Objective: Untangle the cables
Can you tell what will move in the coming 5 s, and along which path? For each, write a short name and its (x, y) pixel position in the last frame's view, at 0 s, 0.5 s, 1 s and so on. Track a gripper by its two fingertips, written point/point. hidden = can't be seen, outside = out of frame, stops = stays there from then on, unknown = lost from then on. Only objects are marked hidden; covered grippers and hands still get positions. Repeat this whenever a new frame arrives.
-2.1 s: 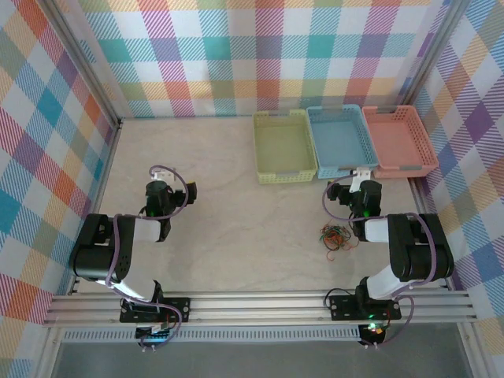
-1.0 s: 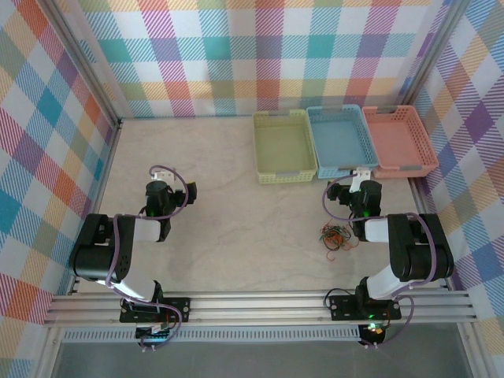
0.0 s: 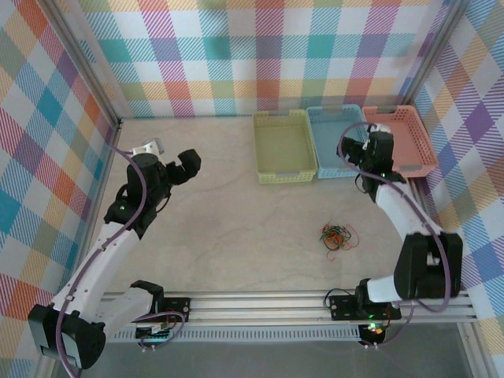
green plastic basket: (284, 146) (284, 146) (284, 146) (277, 146) (264, 144) (249, 146) (233, 150) (221, 150) (215, 150) stops
blue plastic basket: (341, 141) (341, 141) (341, 141) (334, 140) (323, 138) (308, 139) (291, 143) (280, 142) (273, 142) stops
pink plastic basket: (398, 142) (398, 142) (398, 142) (392, 142) (381, 142) (366, 143) (350, 145) (338, 146) (332, 146) stops
robot's left gripper: (170, 165)/(194, 154) (185, 196)/(208, 188) (179, 192)/(202, 184) (180, 193)/(202, 185) (181, 194)/(204, 186) stops
robot's right gripper: (346, 142)/(374, 150) (358, 130)/(379, 139) (361, 137)/(375, 141) (361, 143)/(372, 144) (352, 145)/(355, 145) (332, 146)/(335, 146) (315, 149)/(319, 149) (301, 149)/(306, 149) (291, 145)/(306, 147) (313, 161)/(329, 164) (326, 213)/(343, 222)

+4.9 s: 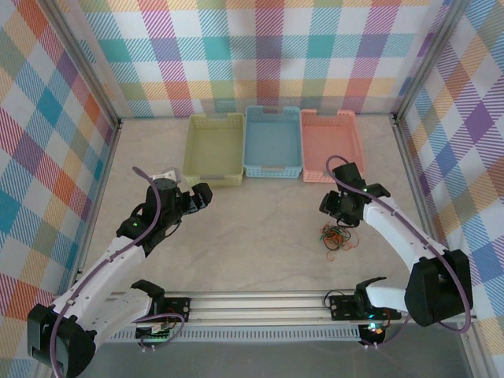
tangled bundle of cables: (336, 237) (335, 238) (304, 238) (274, 239) (255, 239) (252, 237) stops
orange cable: (339, 239) (339, 239) (308, 240) (277, 240) (258, 239) (256, 237) stops
robot's left gripper: (184, 197)/(207, 188) (184, 197)/(207, 188) (184, 197)/(207, 188) (184, 197)/(206, 188) (183, 197)/(206, 188) (185, 197)/(208, 189) (195, 200)/(217, 193) (195, 200)/(217, 193) (191, 199)/(213, 191) stops
robot's right gripper: (326, 208)/(340, 214) (325, 225)/(342, 233) (311, 228)/(326, 235) (268, 234)/(280, 236) (238, 226)/(250, 227) (249, 206)/(262, 205) (263, 203)/(272, 198) (264, 216)/(271, 209) (262, 227)/(266, 221) (262, 222)/(267, 215) (263, 217)/(268, 210)

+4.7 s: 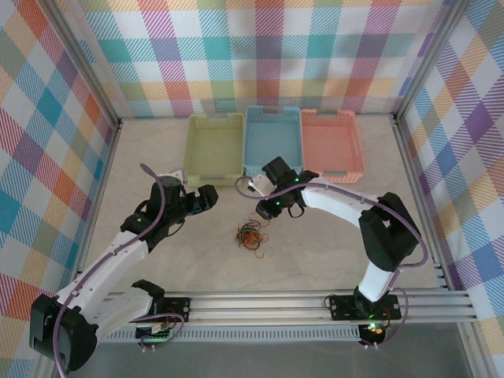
tangled bundle of cables: (250, 235) (250, 235) (251, 234) (251, 229) (252, 225) (252, 222) (251, 220) (251, 219) stops
orange cable: (254, 235) (254, 234) (254, 233) (255, 228) (255, 224) (255, 221) (255, 221) (254, 219) stops
robot's left gripper: (191, 199)/(213, 191) (191, 199)/(213, 192) (191, 199)/(213, 192) (198, 196)/(218, 190) (223, 204)/(235, 200) (243, 203)/(256, 203) (244, 200)/(258, 200) (242, 201)/(257, 201) (244, 204)/(262, 201) (245, 209)/(263, 204) (242, 209)/(260, 205)
robot's right gripper: (261, 212)/(267, 205) (263, 219)/(269, 213) (265, 215)/(265, 215) (260, 205)/(260, 205) (264, 200)/(265, 200) stops

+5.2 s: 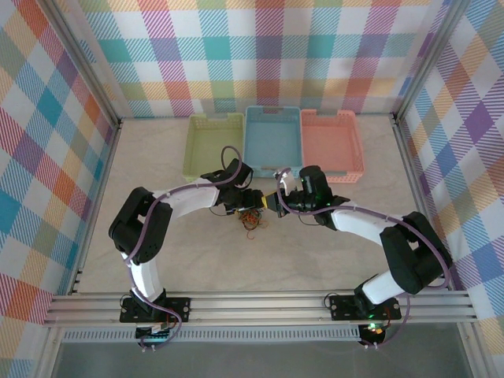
tangled bundle of cables: (251, 216) (252, 215) (252, 215) (253, 217) (259, 217) (262, 217) (290, 227) (291, 235) stops
orange cable: (254, 217) (255, 214) (258, 211) (272, 205) (288, 199) (298, 198) (320, 211) (308, 212) (300, 213) stops
robot's left gripper: (242, 209)/(260, 205) (243, 209)/(260, 205) (244, 209)/(260, 205) (244, 209)/(260, 206) (245, 209)/(260, 205) (245, 209)/(259, 206) (245, 209)/(259, 206) (245, 213)/(258, 210) (277, 204)/(290, 207) (297, 206)/(309, 210) (304, 209)/(305, 209)
robot's right gripper: (263, 200)/(263, 199) (265, 197)/(265, 197) (273, 194)/(273, 194) (309, 181)/(309, 181) (334, 183)/(335, 183) (350, 183)/(350, 183) (376, 186)/(376, 186) (334, 176)/(335, 176) (314, 175)/(315, 176) (313, 175)/(313, 175) (310, 176)/(311, 176)

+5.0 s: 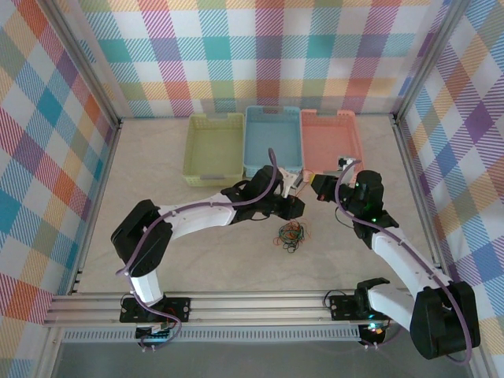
tangled bundle of cables: (291, 235) (287, 230) (268, 232) (269, 232) (269, 224) (269, 217) (268, 214) (267, 215) (266, 218) stops
orange cable: (298, 213) (285, 203) (265, 200) (264, 197) (264, 189) (264, 180) (258, 171) (247, 164) (232, 161) (216, 159) (207, 149)
robot's left gripper: (304, 209)/(305, 210) (289, 198)/(289, 198) (273, 192)/(273, 192) (274, 187)/(275, 187) (278, 186)/(278, 186) (283, 175)/(283, 175) (275, 164)/(276, 164) (260, 149)/(260, 148) (251, 151)/(251, 151) (219, 146)/(219, 146) (206, 132)/(206, 132)
robot's right gripper: (310, 176)/(311, 176) (292, 186)/(301, 180) (270, 213)/(275, 199) (263, 214)/(265, 207) (261, 208)/(262, 204) (261, 206)/(262, 204) (259, 205)/(260, 203) (259, 206)/(260, 204) (258, 204)/(259, 203) (264, 192)/(264, 192) (267, 199)/(276, 192)

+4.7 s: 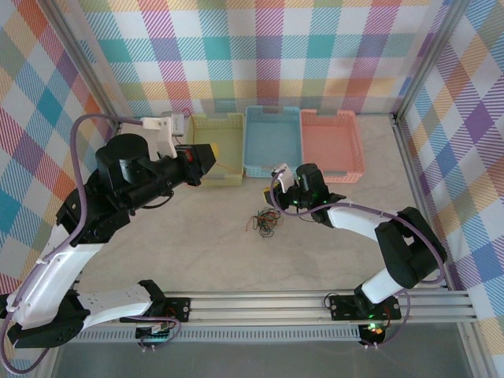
orange cable: (209, 158) (205, 143) (202, 130) (207, 128) (216, 145) stops
robot's left gripper: (215, 146)/(216, 146) (208, 123)/(209, 123) (197, 92)/(197, 92) (208, 87)/(208, 87) (218, 120)/(219, 120) (213, 151)/(227, 145) (235, 186)/(246, 182) (238, 192)/(247, 189) (234, 190)/(244, 187) stops
robot's right gripper: (264, 192)/(267, 190) (269, 198)/(279, 192) (269, 197)/(279, 191) (269, 198)/(278, 191) (268, 197)/(277, 191) (268, 198)/(276, 192) (267, 200)/(272, 196) (268, 205)/(272, 201) (268, 211)/(272, 207) (270, 209)/(274, 206) (272, 208)/(272, 208)

